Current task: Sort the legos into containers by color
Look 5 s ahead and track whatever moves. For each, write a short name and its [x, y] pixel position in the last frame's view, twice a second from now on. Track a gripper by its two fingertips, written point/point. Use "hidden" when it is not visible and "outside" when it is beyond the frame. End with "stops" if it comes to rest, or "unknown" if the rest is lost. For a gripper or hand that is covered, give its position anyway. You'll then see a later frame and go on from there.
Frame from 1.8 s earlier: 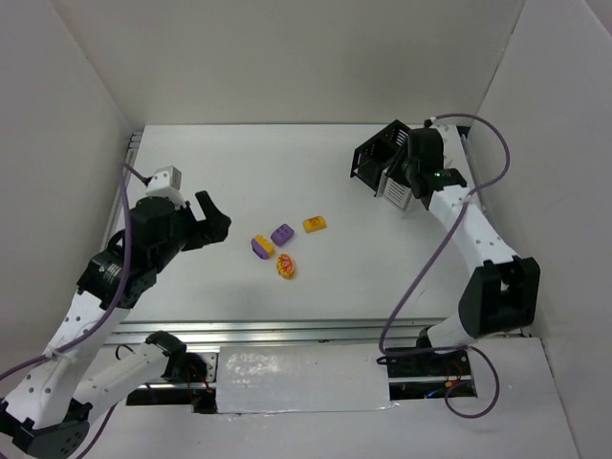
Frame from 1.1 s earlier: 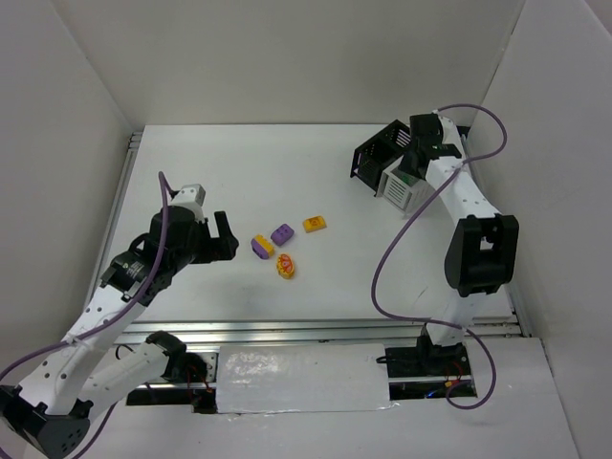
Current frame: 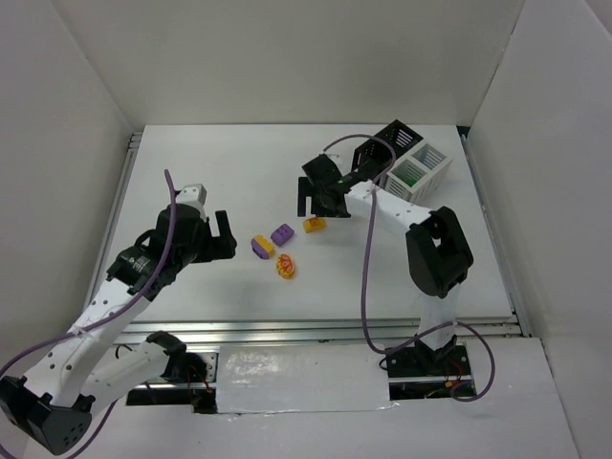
yellow lego brick: [315, 224] [315, 224] [315, 225] [328, 204] [351, 162] hidden hidden hidden hidden hidden hidden
robot's left gripper: [201, 244]/[234, 241] [203, 244]/[236, 242] [204, 244]/[237, 242] [203, 243]/[236, 242] [202, 243]/[234, 242] [205, 244]/[238, 243] [212, 245]/[243, 246] [214, 245]/[246, 246] [184, 245]/[218, 237] [168, 248]/[203, 236] [174, 246]/[208, 236]
robot's right gripper: [305, 214]/[335, 214] [304, 208]/[330, 221] [308, 218]/[330, 230] [315, 223]/[324, 228] [353, 146]/[364, 149] [386, 121]/[396, 122] [397, 129]/[407, 130] [394, 128]/[415, 130] [305, 161]/[336, 157] [269, 258]/[297, 247] [278, 275]/[295, 267]

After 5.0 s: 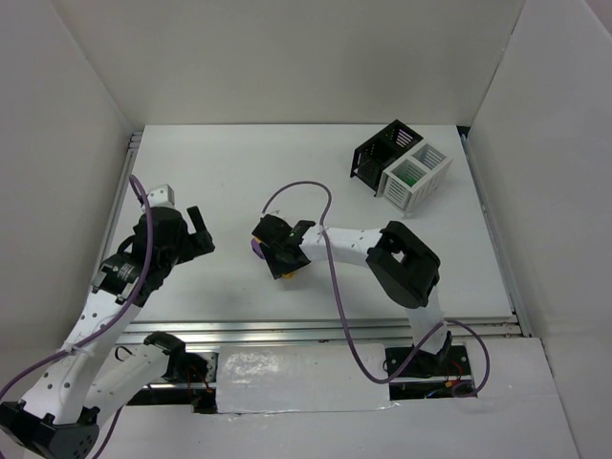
oval yellow lego with red pattern: [286, 267] [288, 257] hidden hidden [395, 134] [399, 144] stops
robot's left gripper: [174, 246]/[209, 235] [177, 245]/[211, 235] [177, 244]/[211, 235] [182, 243]/[216, 235] [183, 243]/[217, 235] [188, 244]/[221, 235] [220, 249]/[249, 237] [245, 242]/[270, 228] [246, 250]/[261, 241] [252, 243]/[268, 235] [259, 242]/[275, 234]
robot's right gripper: [279, 274]/[294, 267] [281, 252]/[295, 246] [378, 122]/[393, 126] [396, 123]/[410, 126] [392, 123]/[416, 128] [379, 130]/[408, 137] [323, 205]/[353, 207] [325, 219]/[355, 219] [326, 224]/[356, 223] [304, 257]/[326, 255] [269, 255]/[285, 252]

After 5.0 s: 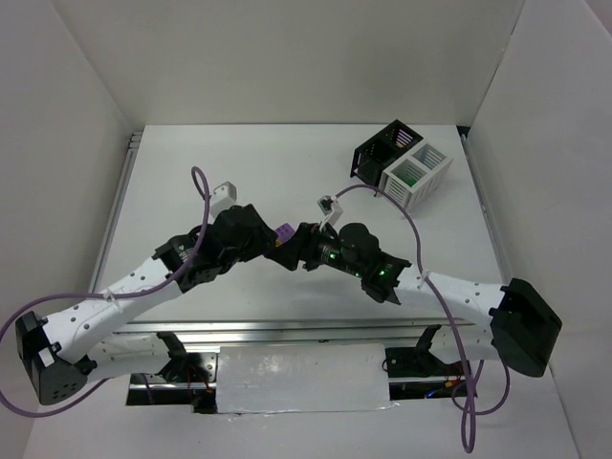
long yellow lego brick: [276, 242] hidden [293, 246] [300, 254] [304, 262] [315, 265] hidden hidden hidden hidden hidden
rounded purple lego: hidden [273, 251] [290, 257] [296, 264] [298, 270] [296, 277] [269, 269] [233, 257] [231, 256] [231, 256] [240, 240]
robot's left gripper: [259, 242]/[275, 234] [249, 243]/[279, 230] [266, 241]/[286, 256] [295, 257]/[300, 271] [300, 266]/[304, 276] [300, 270]/[303, 282] [275, 262]/[282, 272] [219, 253]/[234, 256] [218, 253]/[233, 255] [220, 253]/[234, 255] [230, 241]/[243, 242]
robot's right gripper: [268, 253]/[284, 250] [269, 251]/[275, 248] [299, 257]/[299, 251] [302, 265]/[299, 258] [299, 271]/[295, 254] [299, 270]/[298, 260] [326, 203]/[333, 198] [392, 114]/[402, 118] [399, 119]/[410, 121] [395, 121]/[418, 125] [350, 144]/[377, 147]

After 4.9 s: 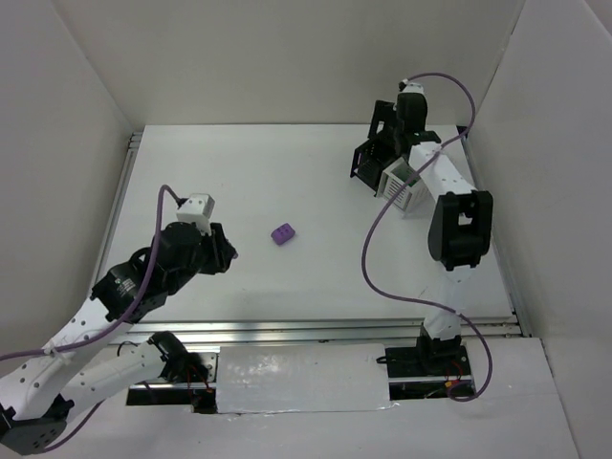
rounded purple lego: [231, 249] [266, 216] [285, 236] [286, 237] [324, 174] hidden hidden [374, 160] hidden hidden hidden
robot's left gripper: [220, 247]/[234, 248] [267, 213]/[275, 220] [285, 233]/[288, 241] [285, 234]/[288, 243] [210, 205]/[240, 197] [208, 237]/[242, 231] [219, 240]/[252, 235] [221, 242]/[254, 238] [236, 243]/[268, 238] [191, 241]/[224, 226] [156, 249]/[193, 236]
robot's right gripper: [372, 128]/[398, 133] [304, 241]/[304, 223] [297, 267]/[288, 248] [285, 250]/[282, 244] [315, 185]/[325, 185] [377, 160]/[387, 162] [380, 152]/[391, 154] [372, 147]/[395, 150] [317, 194]/[348, 194] [268, 219]/[298, 227] [280, 237]/[293, 242]

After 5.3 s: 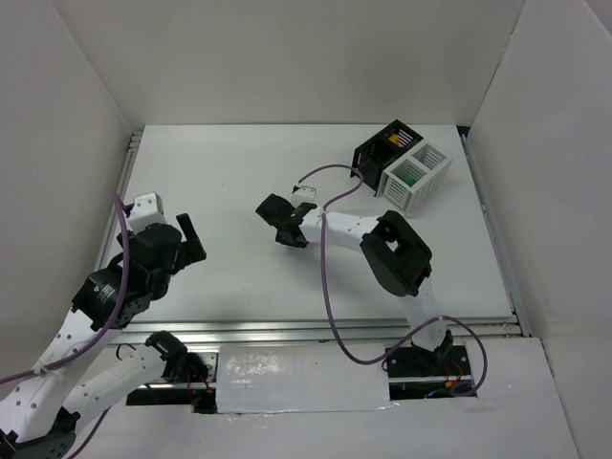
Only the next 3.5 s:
robot's left gripper: [160, 248]/[197, 238] [163, 247]/[200, 237] [164, 246]/[201, 237] [165, 246]/[202, 237] [160, 239]/[197, 228] [113, 219]/[153, 200] [66, 267]/[103, 242] [91, 261]/[130, 241]
robot's right gripper: [289, 237]/[300, 240] [345, 147]/[357, 149] [374, 145]/[386, 145] [369, 145]/[392, 146] [379, 158]/[415, 164] [443, 218]/[479, 224] [465, 248]/[501, 254] [457, 248]/[493, 254]

